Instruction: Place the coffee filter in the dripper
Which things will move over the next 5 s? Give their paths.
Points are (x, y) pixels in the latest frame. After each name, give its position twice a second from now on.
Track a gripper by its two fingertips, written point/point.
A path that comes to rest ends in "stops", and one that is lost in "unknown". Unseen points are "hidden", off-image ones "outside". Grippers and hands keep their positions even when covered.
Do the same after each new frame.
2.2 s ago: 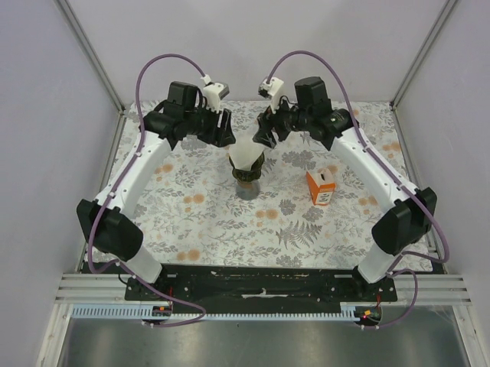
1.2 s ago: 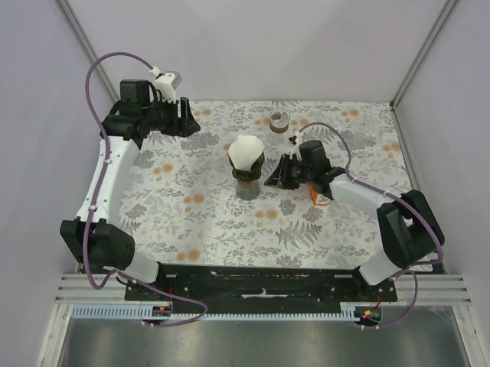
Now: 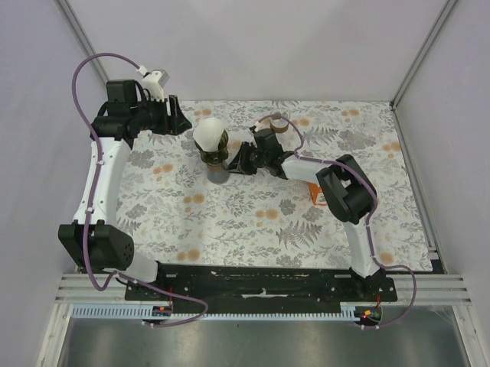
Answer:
small glass server with brown band: (279, 122) hidden (279, 122) (280, 127) (277, 147) (273, 169) stops
clear glass dripper: (354, 127) (354, 127) (354, 127) (354, 127) (354, 127) (354, 127) (354, 127) (354, 127) (354, 127) (353, 127) (345, 122)
robot's left gripper: (176, 123)/(191, 125) (170, 123)/(184, 124) (165, 123)/(180, 124) stops
robot's right gripper: (228, 170)/(231, 171) (240, 161)/(249, 161) (280, 106)/(301, 103) (288, 124)/(294, 123) (287, 144)/(287, 144) (277, 156)/(290, 149) (377, 118)/(392, 129) (373, 134)/(380, 144) (362, 127)/(367, 137) (360, 132)/(362, 137) (358, 131)/(358, 131)

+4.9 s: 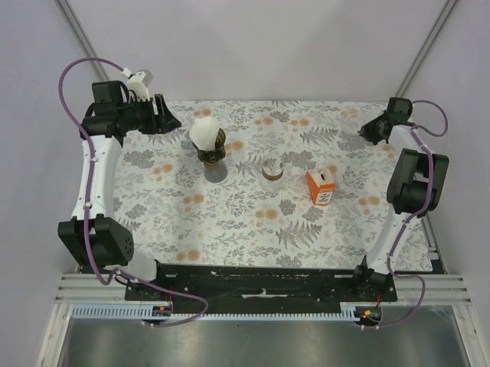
clear glass dripper: (351, 127) (326, 105) (284, 138) (275, 150) stops
orange coffee filter box: (321, 187) (321, 187) (321, 187) (321, 187) (321, 187) (321, 187) (321, 187) (321, 187) (316, 187) (320, 171) (314, 149)
white paper coffee filter: (322, 179) (322, 179) (322, 179) (322, 179) (322, 179) (322, 179) (322, 179) (322, 179) (317, 179) (321, 164) (313, 144)
robot's left gripper: (166, 124)/(180, 124) (167, 124)/(180, 124) (167, 124)/(180, 124) (167, 124)/(180, 124) (167, 124)/(180, 124) (167, 124)/(180, 124) (167, 124)/(181, 124) (168, 124)/(181, 124) (168, 124)/(181, 124) (170, 124)/(183, 124) (217, 116)/(226, 130)
robot's right gripper: (361, 134)/(361, 134) (337, 114)/(337, 114) (292, 142)/(292, 142) (289, 153)/(289, 153) (291, 154)/(292, 154) (289, 145)/(297, 146) (325, 161)/(348, 160) (330, 176)/(334, 176) (325, 181)/(325, 181) (337, 164)/(337, 164) (328, 140)/(328, 140)

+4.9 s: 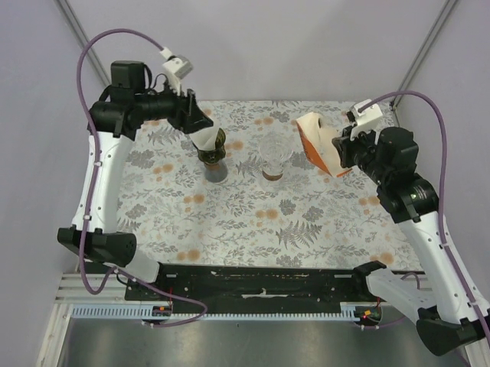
orange coffee filter box: (322, 145) (288, 167) (280, 179) (279, 180) stops
white paper coffee filter: (321, 140) (284, 162) (277, 176) (276, 176) (276, 176) (275, 176) (274, 177) (270, 180) stops
robot's left gripper: (202, 114)/(213, 123) (252, 139)/(251, 163) (262, 168)/(259, 185) (259, 175)/(258, 181) (256, 171)/(255, 175) (258, 172)/(258, 175) (259, 169)/(258, 177) (261, 167)/(261, 178) (259, 172)/(257, 188) (257, 178)/(255, 190) (256, 182)/(255, 187)
robot's right gripper: (335, 139)/(335, 139) (288, 159)/(288, 159) (278, 164)/(278, 164) (277, 165)/(277, 165) (276, 167)/(276, 167) stops

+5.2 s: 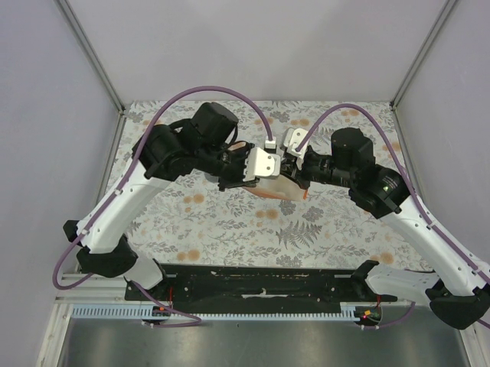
orange coffee filter box: (276, 182) (276, 182) (299, 157) (321, 147) (332, 160) (343, 173) stops
white paper coffee filter: (271, 180) (270, 180) (267, 146) (263, 124) (260, 125) (257, 127) (263, 136) (269, 148) (268, 156) (261, 164) (255, 171)
robot's left gripper: (256, 182)/(256, 185) (256, 183)/(256, 184) (256, 143)/(256, 143) (236, 121)/(236, 121) (237, 126)/(237, 126) (242, 132)/(242, 132) (247, 139)/(247, 139) (250, 149)/(250, 149) (250, 150)/(251, 167) (260, 162)/(260, 164) (260, 153)/(260, 153)
robot's right gripper: (272, 168)/(272, 168) (272, 168)/(272, 168) (295, 147)/(295, 147) (364, 134)/(364, 134) (356, 164)/(357, 164) (350, 154)/(362, 155) (290, 153)/(302, 126) (274, 154)/(273, 148) (271, 163)/(271, 163) (264, 173)/(264, 173) (263, 175)/(263, 175)

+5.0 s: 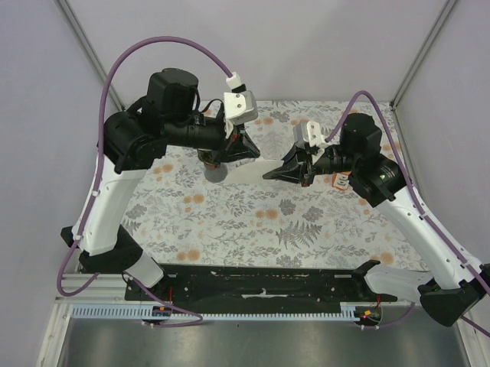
white paper coffee filter: (255, 171) (255, 172) (255, 171) (255, 169) (255, 168) (255, 168) (255, 168) (255, 168) (254, 168) (255, 165) (260, 154)
robot's left gripper: (260, 153)/(260, 153) (262, 158)/(262, 162) (262, 163)/(263, 170) (259, 157)/(259, 161) (257, 154)/(257, 154) (259, 157)/(259, 157) (259, 159)/(259, 159) (257, 153)/(257, 153) (259, 156)/(259, 158) (262, 161)/(262, 164) (261, 156)/(263, 164)
robot's right gripper: (263, 175)/(263, 175) (263, 173)/(263, 173) (263, 169)/(263, 169) (264, 169)/(264, 169) (263, 170)/(263, 170) (263, 171)/(263, 171) (263, 170)/(263, 170) (263, 170)/(263, 170) (263, 170)/(263, 170) (264, 168)/(264, 168) (268, 158)/(268, 158)

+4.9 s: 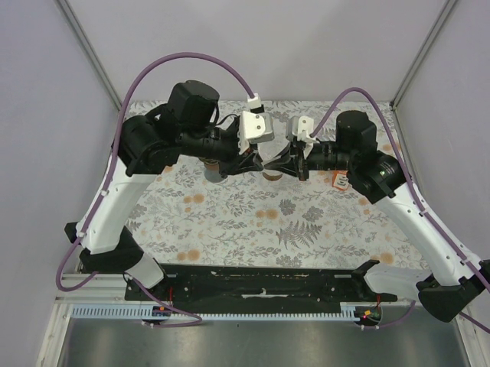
white paper coffee filter: (256, 163) (271, 133) (287, 104) (283, 100) (280, 104) (276, 110) (273, 135) (272, 151) (275, 158) (278, 162) (278, 162)
robot's left gripper: (263, 163)/(263, 168) (248, 109)/(260, 127) (259, 100)/(279, 119) (267, 100)/(280, 110) (270, 103)/(270, 103) (268, 109)/(268, 109) (265, 134)/(265, 134) (268, 148)/(268, 148) (257, 147)/(259, 156) (252, 152)/(254, 161) (253, 153)/(255, 168)
robot's right gripper: (265, 165)/(265, 165) (292, 124)/(292, 124) (289, 106)/(289, 106) (281, 111)/(281, 111) (283, 111)/(283, 111) (267, 135)/(292, 107) (275, 154)/(284, 121) (271, 157)/(271, 154) (276, 165)/(276, 165) stops

